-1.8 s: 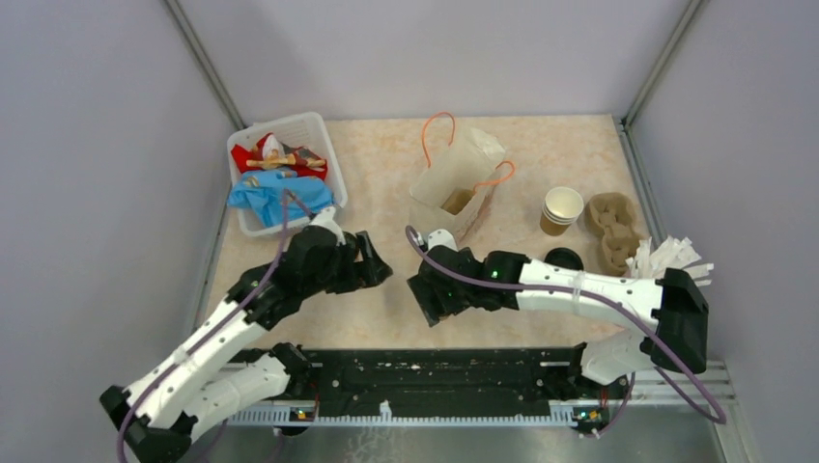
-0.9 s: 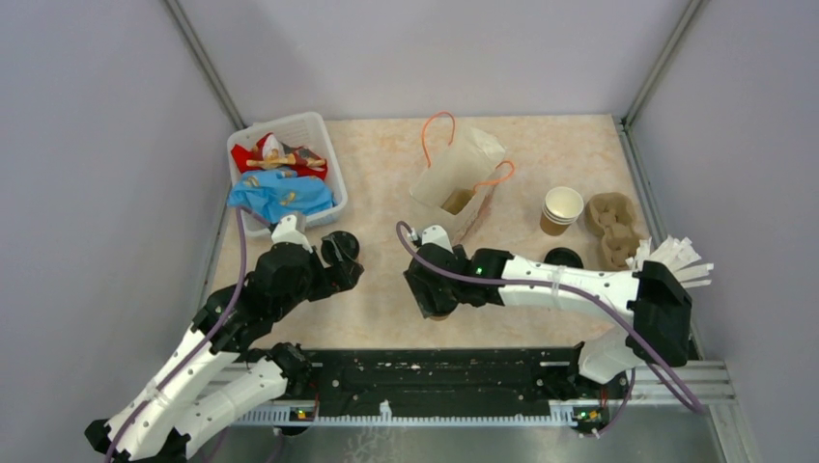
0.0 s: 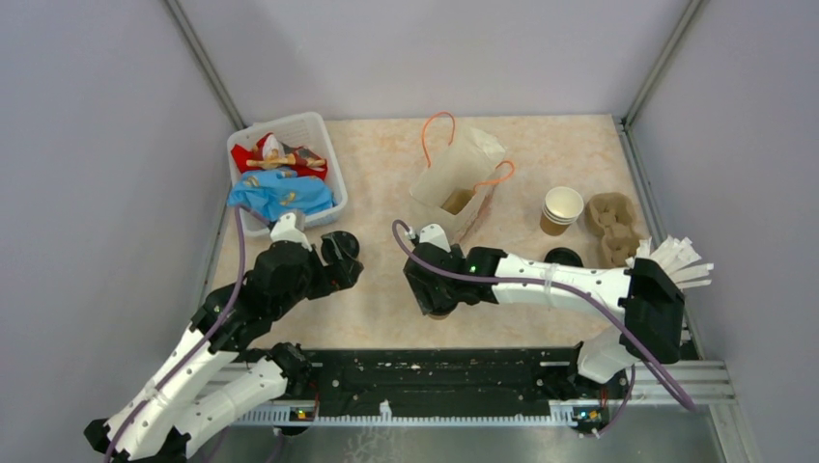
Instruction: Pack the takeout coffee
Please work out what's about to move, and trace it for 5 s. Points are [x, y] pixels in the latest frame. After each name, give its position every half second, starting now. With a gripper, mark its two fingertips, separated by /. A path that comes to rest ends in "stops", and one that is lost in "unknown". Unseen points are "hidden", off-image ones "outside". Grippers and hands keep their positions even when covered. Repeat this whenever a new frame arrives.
paper bag with orange handles: [457, 194] [457, 194] [457, 194] [457, 194] [457, 194] [457, 193] [457, 205] [458, 218] stops
brown coffee cup with black lid: [438, 299] [435, 280] [517, 194] [539, 185] [549, 183] [538, 195] [515, 199] [493, 203] [482, 198] [489, 196] [489, 195]
robot's left gripper: [327, 274]/[361, 265] [346, 244]/[380, 231] [426, 218]/[450, 196] [435, 212]/[450, 196] [432, 211]/[440, 205] [436, 210]/[437, 210] [424, 222]/[425, 222] [424, 190]/[425, 190] [422, 156]/[429, 158] [408, 180]/[433, 187] [419, 186]/[424, 187]
robot's right gripper: [426, 299]/[453, 284] [432, 281]/[460, 265] [521, 202]/[552, 188] [563, 195]/[596, 181] [548, 194]/[583, 176] [539, 209]/[573, 188] [504, 233]/[530, 202] [481, 234]/[505, 203] [484, 211]/[513, 182] [490, 208]/[521, 183] [489, 206]/[520, 182]

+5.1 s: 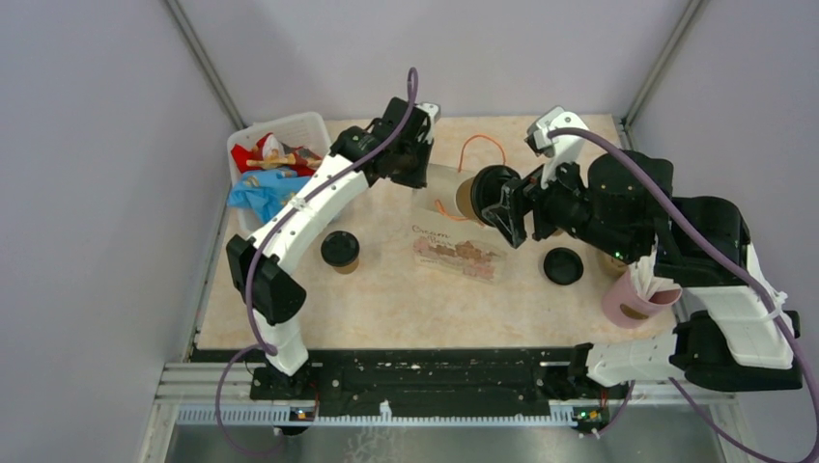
paper bag with orange handles: [459, 224] [438, 215] [430, 211] [429, 208] [431, 206] [436, 203] [442, 203] [446, 204] [449, 206] [449, 205] [446, 196]
brown coffee cup with black lid: [489, 194] [467, 204] [447, 221] [426, 229] hidden hidden hidden hidden hidden hidden hidden
robot's left gripper: [422, 182]/[423, 183] [416, 165]/[416, 165] [410, 164]/[410, 164] [411, 161]/[411, 161] [410, 164]/[410, 164] [412, 166]/[412, 166] [414, 167]/[414, 167] [415, 184]/[415, 184] [409, 196]/[409, 196] [410, 196]/[410, 196] [408, 202]/[408, 202]
robot's right gripper: [488, 206]/[520, 182] [464, 213]/[494, 187] [447, 230]/[472, 202] [429, 241]/[454, 214] [420, 228]/[448, 206] [430, 223]/[456, 199] [443, 220]/[467, 194] [442, 225]/[460, 199] [444, 230]/[458, 202] [448, 228]/[455, 198] [441, 217]/[446, 187]

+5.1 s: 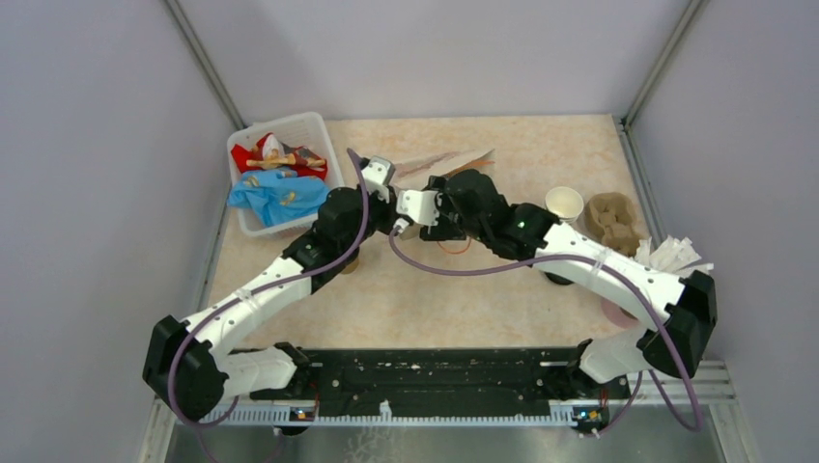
paper bag with orange handles: [445, 194] [453, 206] [453, 214] [452, 221] [450, 227] [446, 227] stops
robot's left gripper: [408, 203]/[408, 203] [420, 215]/[420, 215] [417, 228]/[417, 228] [413, 232]/[413, 232] [414, 235]/[414, 235] [413, 235]/[413, 235] [412, 229]/[412, 229] stops
robot's right gripper: [444, 215]/[449, 185] [463, 217]/[469, 187] [459, 236]/[463, 206] [466, 251]/[468, 222] [464, 238]/[469, 210] [463, 230]/[469, 203] [460, 231]/[464, 204] [464, 233]/[465, 206] [460, 229]/[461, 202] stops

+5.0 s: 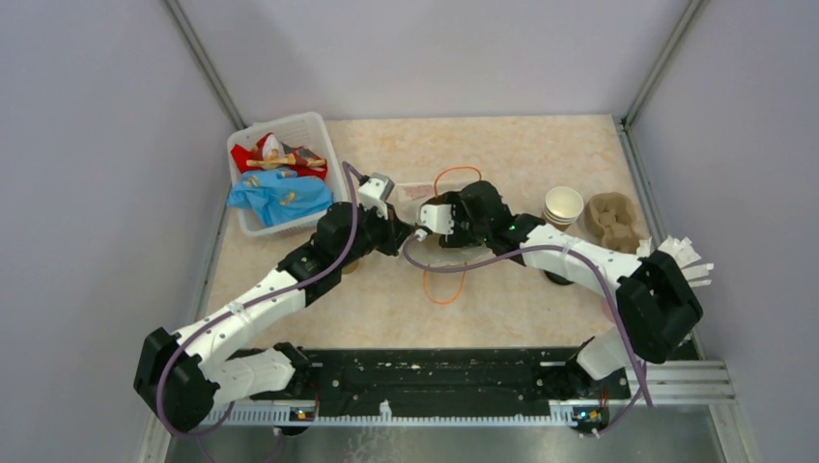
paper bag with orange handles: [445, 223] [448, 221] [455, 220] [450, 216] [445, 212] [441, 210] [442, 212] [444, 213] [447, 211] [451, 211] [461, 215]
robot's left gripper: [413, 228]/[413, 228] [412, 222]/[412, 222] [417, 216]/[417, 216] [404, 203]/[404, 203] [400, 195]/[400, 195] [400, 195]/[400, 195] [403, 193]/[403, 193] [408, 183]/[408, 183] [398, 179]/[415, 174] [396, 192]/[422, 185] [433, 224]/[454, 216]
robot's right gripper: [461, 226]/[463, 200] [458, 226]/[460, 200] [464, 240]/[469, 214] [457, 247]/[462, 222] [450, 245]/[457, 221] [448, 245]/[459, 213] [437, 240]/[452, 205] [441, 211]/[470, 174] [489, 180]/[533, 182] [481, 179]/[517, 190] [456, 152]/[487, 166]

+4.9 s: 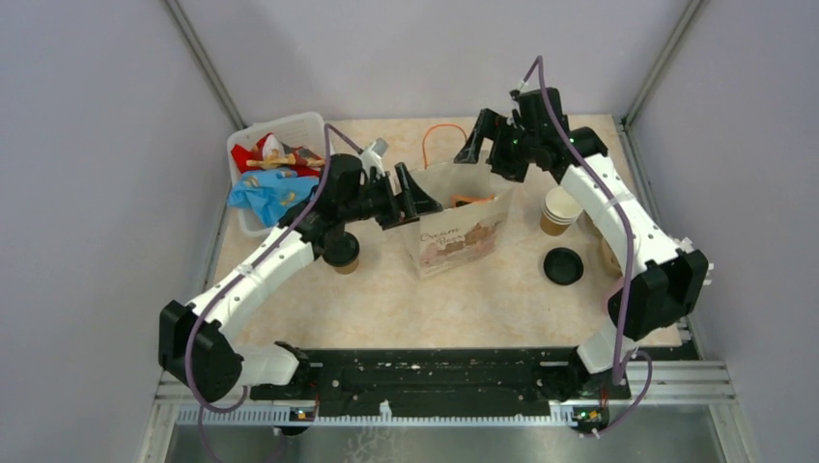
paper bag with orange handles: [459, 217] [467, 203] [467, 202] [468, 201] [468, 204] [466, 213] [465, 223] [461, 228] [457, 227] [461, 225] [470, 224]
brown coffee cup with black lid: hidden [475, 207] [477, 207] [477, 206] [470, 206] [460, 211] hidden [442, 228] [442, 227] [442, 226] hidden
robot's left gripper: [420, 216]/[441, 207] [409, 221]/[434, 219] [368, 166]/[385, 157] [417, 169]/[427, 164] [413, 210]/[423, 206] [439, 246]/[448, 245] [465, 276]/[475, 275] [403, 270]/[421, 268] [357, 211]/[377, 204] [399, 227]/[415, 223] [355, 224]/[388, 219]
robot's right gripper: [457, 160]/[488, 173] [503, 138]/[537, 153] [533, 204]/[565, 216] [507, 229]/[527, 244] [499, 203]/[518, 216] [484, 192]/[504, 202] [453, 192]/[473, 199] [521, 175]/[550, 181] [512, 253]/[538, 263] [503, 228]/[527, 239] [534, 217]/[567, 225]

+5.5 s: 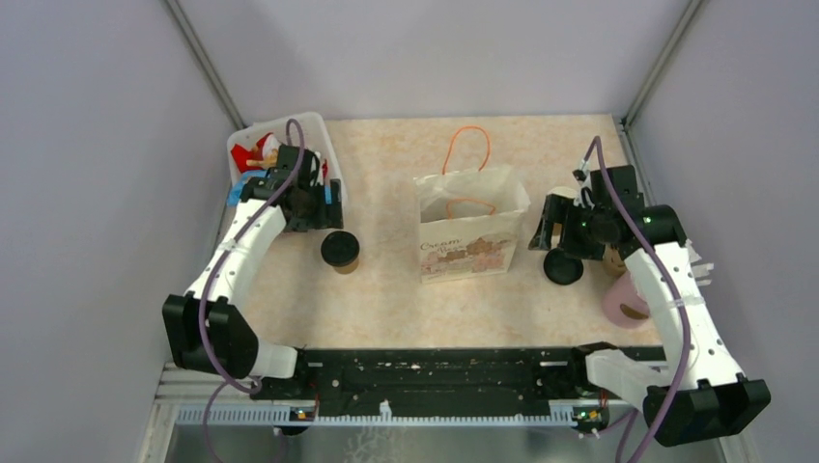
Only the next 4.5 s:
brown coffee cup with black lid: [340, 252] [346, 256] [362, 270] [381, 289] [388, 298] [395, 306] [398, 311] stops
robot's left gripper: [308, 229]/[340, 226] [318, 242]/[336, 239] [335, 248]/[347, 246] [364, 280]/[375, 279] [382, 299]/[397, 298] [324, 262]/[356, 257] [274, 264]/[307, 252] [277, 263]/[310, 251] [279, 263]/[312, 252] [286, 259]/[320, 249]
robot's right gripper: [532, 246]/[565, 252] [528, 249]/[560, 256] [529, 246]/[562, 253] [513, 264]/[545, 266] [484, 303]/[517, 294] [396, 327]/[430, 305] [378, 314]/[412, 295] [381, 310]/[414, 292] stops

